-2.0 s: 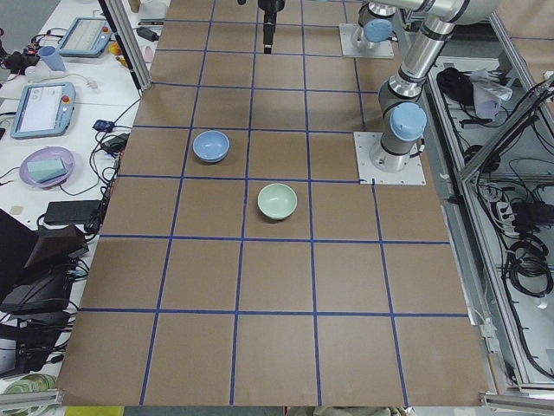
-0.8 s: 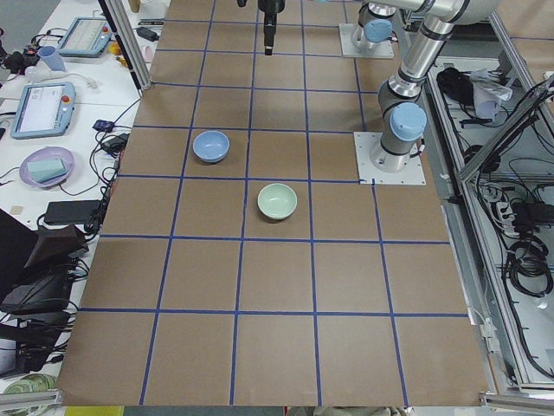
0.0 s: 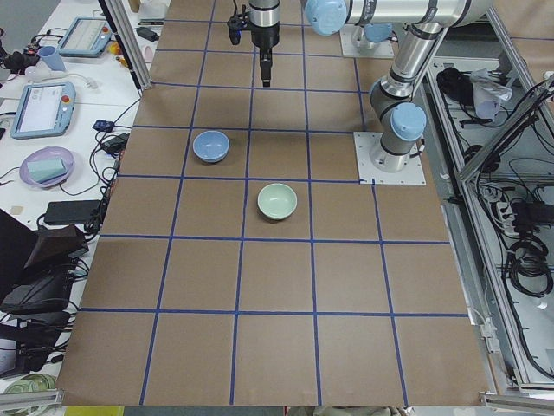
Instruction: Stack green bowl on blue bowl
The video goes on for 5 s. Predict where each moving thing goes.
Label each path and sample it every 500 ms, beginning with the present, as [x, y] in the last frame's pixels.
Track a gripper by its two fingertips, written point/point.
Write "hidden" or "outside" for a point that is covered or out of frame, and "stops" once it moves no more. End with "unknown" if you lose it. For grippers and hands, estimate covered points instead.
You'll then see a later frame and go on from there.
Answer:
robot's left gripper: [267, 90]/[266, 71] [270, 137]/[268, 115] [276, 179]/[277, 156] [275, 206]/[277, 182] [278, 223]/[279, 200] [279, 231]/[280, 208] [279, 233]/[280, 210] [279, 231]/[280, 213] [279, 225]/[280, 220] stops

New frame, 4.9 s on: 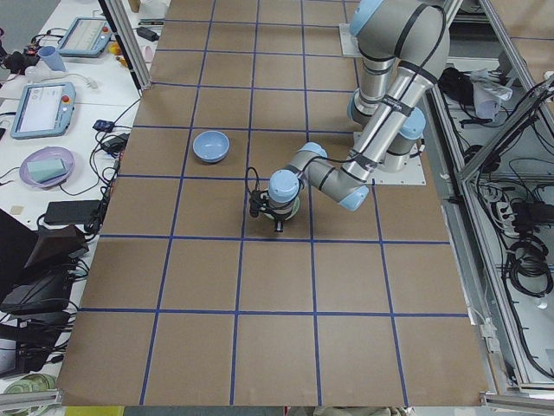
green bowl: [280, 204] [280, 202] [278, 198] [271, 189] [251, 170] [232, 150] [220, 140] [214, 136] [209, 133] [209, 134] [210, 137]
robot's left gripper: [279, 224]/[280, 219] [278, 220]/[279, 216] [276, 216]/[276, 214] [271, 212]/[271, 210] [251, 195]/[251, 194] [227, 170]/[227, 168] [211, 150]/[211, 148] [208, 148]/[208, 146] [209, 151]/[209, 150] [212, 153]/[212, 151] [211, 158]/[211, 146]

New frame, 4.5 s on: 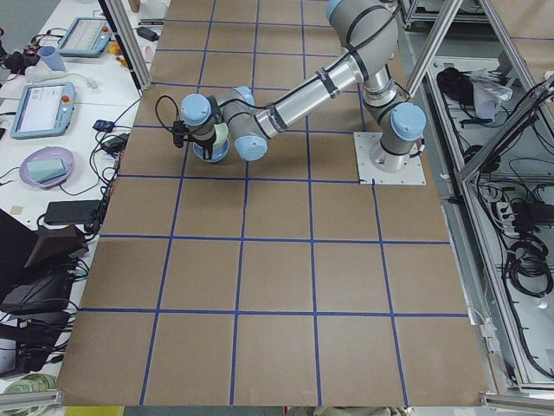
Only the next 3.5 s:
robot's left gripper: [212, 153]/[211, 151] [211, 158]/[211, 147] [209, 153]/[209, 131] [221, 113]/[222, 94] [249, 72]/[250, 54] [263, 60]/[264, 42] stops

